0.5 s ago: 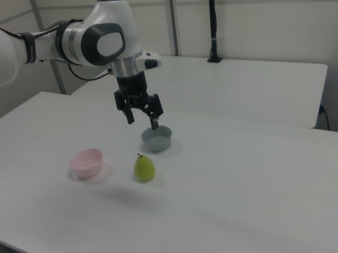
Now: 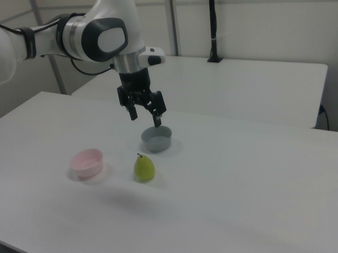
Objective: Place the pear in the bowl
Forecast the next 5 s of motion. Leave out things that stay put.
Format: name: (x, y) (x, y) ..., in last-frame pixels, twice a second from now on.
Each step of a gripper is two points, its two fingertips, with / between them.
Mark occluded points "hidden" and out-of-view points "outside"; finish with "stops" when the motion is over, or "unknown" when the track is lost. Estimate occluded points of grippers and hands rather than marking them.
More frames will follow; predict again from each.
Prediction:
green pear: (144, 168) (144, 168) (144, 168) (144, 168) (144, 168) (144, 168) (146, 168) (148, 168) (142, 139) (110, 128) (90, 127)
gripper: (158, 126)/(136, 120) (160, 125)/(138, 119) (160, 128)/(138, 123) (154, 137)/(132, 133) (154, 153)/(133, 150) (155, 169)/(134, 166) (159, 170)/(137, 168) (157, 171)/(140, 170) (151, 143)/(134, 141) (124, 129)/(107, 128) (93, 128)/(76, 128)

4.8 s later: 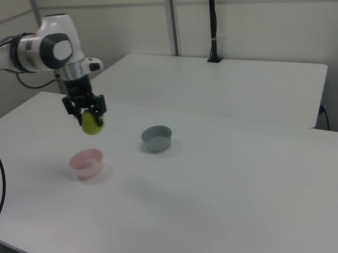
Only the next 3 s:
green pear: (91, 122) (89, 134) (87, 146) (85, 156) stops
gripper: (101, 126)/(84, 125) (92, 139)/(76, 139) (92, 152)/(76, 153) (93, 157)/(77, 159) (95, 152)/(74, 154) (95, 122)/(73, 121) (131, 119)/(109, 115)

